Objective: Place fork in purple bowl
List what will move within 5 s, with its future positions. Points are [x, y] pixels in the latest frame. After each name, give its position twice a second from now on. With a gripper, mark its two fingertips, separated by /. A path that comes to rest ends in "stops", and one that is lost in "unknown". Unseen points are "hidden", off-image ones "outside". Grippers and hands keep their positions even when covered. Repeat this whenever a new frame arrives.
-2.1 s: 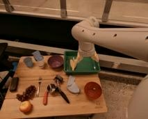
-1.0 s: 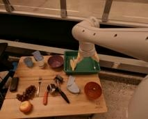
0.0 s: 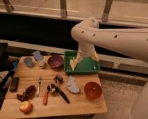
robot's right gripper: [79, 62]/[97, 60] [67, 60]/[85, 56] [46, 65]/[64, 59] [37, 74]/[55, 67] [37, 75]/[55, 67] [33, 81]/[49, 74] [27, 84]/[43, 77] [25, 83]/[40, 76] [27, 79]/[42, 73] [28, 76]/[43, 70] [25, 78]/[40, 72]

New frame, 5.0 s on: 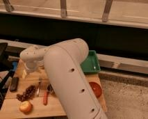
robot's right gripper: [25, 78]/[40, 72] [25, 81]/[40, 74] [28, 82]/[43, 76] [31, 80]/[44, 76] [35, 79]/[38, 78] [36, 79]/[37, 79] [30, 77]/[38, 74] [24, 78]/[39, 72] [24, 80]/[39, 74] [22, 81]/[37, 75] [23, 83]/[36, 78]

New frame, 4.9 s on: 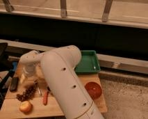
metal fork: [38, 88] [37, 88] [35, 89] [33, 90] [31, 83] [34, 74] [38, 72] [38, 77] [44, 72] [52, 63] [57, 57]
bunch of dark grapes: [27, 94] [27, 94] [26, 94] [25, 95] [23, 95] stops
robot's right gripper: [22, 82]/[37, 77] [27, 81]/[33, 79] [30, 81]/[31, 81] [30, 81]/[31, 81] [31, 74]/[32, 74] [37, 61]/[37, 61] [41, 63]/[41, 63] [42, 71]/[43, 71] [47, 65]/[48, 65] [56, 56]/[57, 56] [60, 51]/[61, 51]

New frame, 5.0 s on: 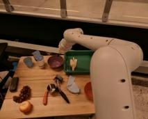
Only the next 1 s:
metal fork: [57, 57] [60, 57] [55, 62]
purple bowl: [56, 62] [56, 62] [52, 63]
robot's right gripper: [60, 51]/[61, 51] [63, 51]/[65, 52] [56, 55]/[65, 57]

